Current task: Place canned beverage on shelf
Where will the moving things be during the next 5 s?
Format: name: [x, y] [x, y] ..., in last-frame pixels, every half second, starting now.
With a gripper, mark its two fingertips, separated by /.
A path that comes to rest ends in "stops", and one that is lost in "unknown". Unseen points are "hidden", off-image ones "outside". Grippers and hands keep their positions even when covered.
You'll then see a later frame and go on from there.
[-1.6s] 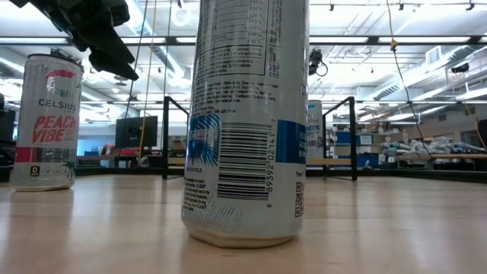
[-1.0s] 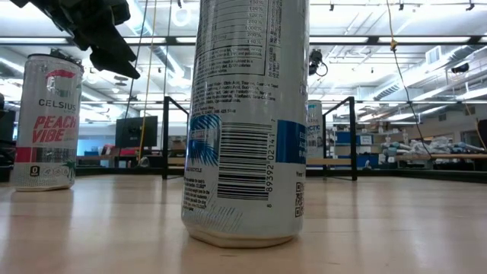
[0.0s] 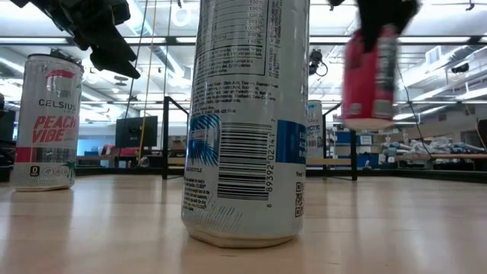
robot's right gripper: [369, 53]/[382, 62] [302, 82]/[312, 87] [253, 74]/[257, 77] [258, 79]/[259, 82] [271, 103]/[269, 103] [273, 117]/[267, 115] [269, 124]/[262, 121] [258, 103]/[254, 100] [261, 91]/[256, 95] [260, 100]/[256, 102] [256, 101]/[255, 102]

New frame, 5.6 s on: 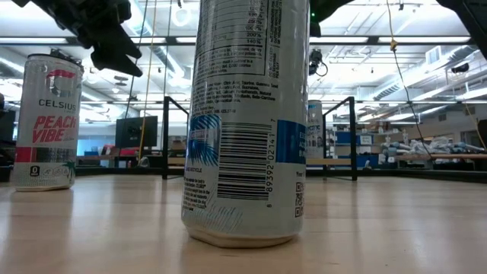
robot's right gripper: [257, 101]/[256, 103] [257, 112]/[256, 113] [256, 115]/[256, 115] [258, 116]/[258, 116] [263, 116]/[264, 116] [263, 111]/[264, 111] [259, 107]/[261, 106] [272, 103]/[274, 102] [285, 109]/[286, 108] [280, 108]/[282, 108] [279, 108]/[281, 108]

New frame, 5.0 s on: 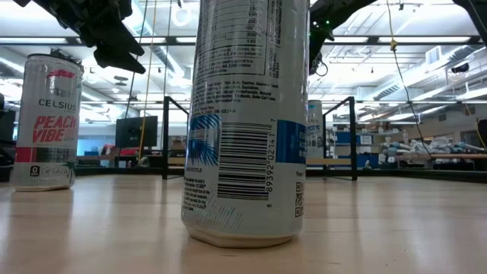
robot's right gripper: [279, 108]/[281, 108] [284, 101]/[286, 100] [290, 93]/[291, 94] [260, 80]/[261, 81] [253, 90]/[255, 90] [253, 103]/[255, 104] [253, 109]/[254, 109] [247, 112]/[249, 113] [247, 113]/[248, 114] [257, 102]/[259, 103] [262, 115]/[264, 116]

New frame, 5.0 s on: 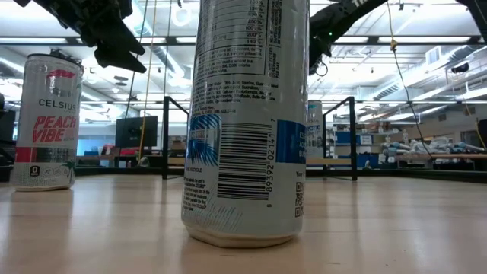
robot's right gripper: [262, 115]/[264, 116] [258, 116]/[260, 116] [256, 114]/[258, 115] [257, 89]/[259, 91] [262, 86]/[265, 88] [261, 85]/[263, 87] [253, 78]/[256, 80] [239, 66]/[242, 69] [229, 52]/[232, 58] [223, 24]/[223, 45] outside/[218, 30]

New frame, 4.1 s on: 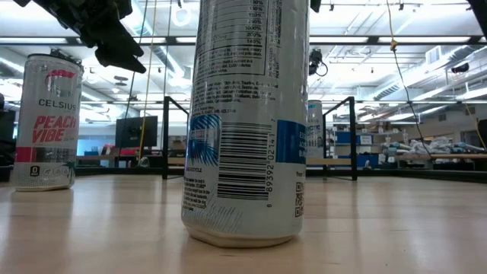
robot's right gripper: [228, 48]/[230, 55] [223, 19]/[222, 45] outside/[214, 23] outside outside outside outside outside/[295, 24] outside/[277, 12] outside/[275, 6] outside/[276, 29]

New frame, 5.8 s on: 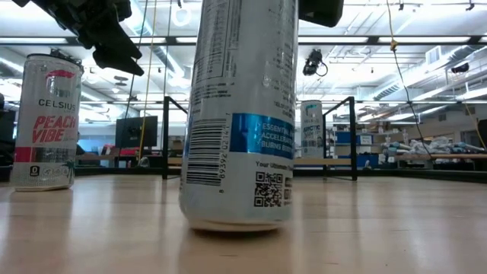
white and blue Celsius can: [242, 110] [291, 80] [288, 93] [284, 107] [284, 118] [286, 127] [285, 131] stops
robot's right gripper: outside/[260, 37] [275, 8]/[294, 44] [284, 59]/[304, 67] [266, 67]/[287, 76] [277, 84]/[299, 92] [269, 85]/[297, 98] [269, 96]/[298, 109] [268, 100]/[297, 114] [263, 98]/[291, 113] [263, 65]/[288, 87] [279, 36]/[280, 60]

